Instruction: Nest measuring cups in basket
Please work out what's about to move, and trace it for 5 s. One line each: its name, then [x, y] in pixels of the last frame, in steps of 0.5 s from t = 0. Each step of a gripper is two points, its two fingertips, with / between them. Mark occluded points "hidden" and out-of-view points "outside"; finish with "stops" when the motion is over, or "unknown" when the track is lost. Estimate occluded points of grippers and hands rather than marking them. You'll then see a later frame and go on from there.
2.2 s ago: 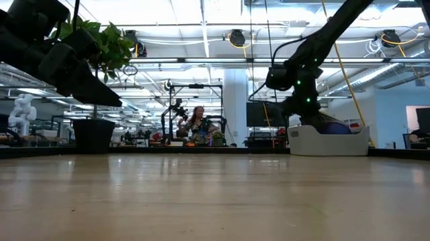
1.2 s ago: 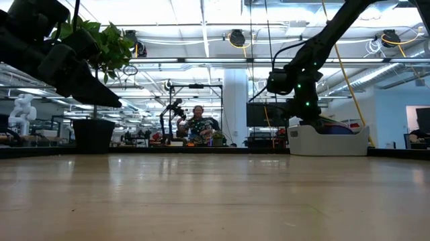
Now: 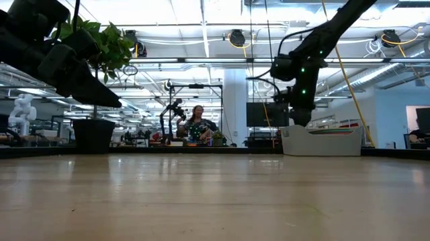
robot's left gripper: [122, 105]/[119, 100] [122, 105]/[119, 99] [123, 105]/[120, 98] [123, 105]/[120, 98] [122, 105]/[119, 100] [122, 106]/[119, 101] [121, 107]/[118, 103] [121, 107]/[118, 103] [121, 108]/[118, 103] [120, 109]/[120, 102] [130, 90]/[127, 85]
robot's right gripper: [299, 133]/[300, 126] [318, 112]/[323, 106] [323, 113]/[329, 108] [286, 110]/[291, 110] [276, 119]/[276, 117] [287, 136]/[287, 136] [289, 138]/[289, 138] [290, 136]/[290, 136] [287, 133]/[287, 133] [282, 71]/[282, 71] [302, 74]/[302, 74]

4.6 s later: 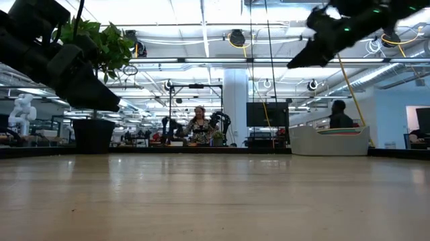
robot's left gripper: [120, 109]/[120, 102] [130, 89]/[128, 84] [112, 97]/[108, 92] [104, 93]/[98, 87] [98, 88]/[93, 81] [99, 56]/[98, 55] [92, 51]/[91, 51] [98, 60]/[98, 60] [103, 67]/[102, 66] stops
robot's right gripper: [286, 65]/[286, 65] [305, 82]/[305, 82] [324, 106]/[324, 106] [331, 105]/[331, 105] [341, 95]/[341, 95] [345, 80]/[345, 80] [353, 49]/[353, 49] [349, 56]/[349, 56] [346, 59]/[346, 59] stops

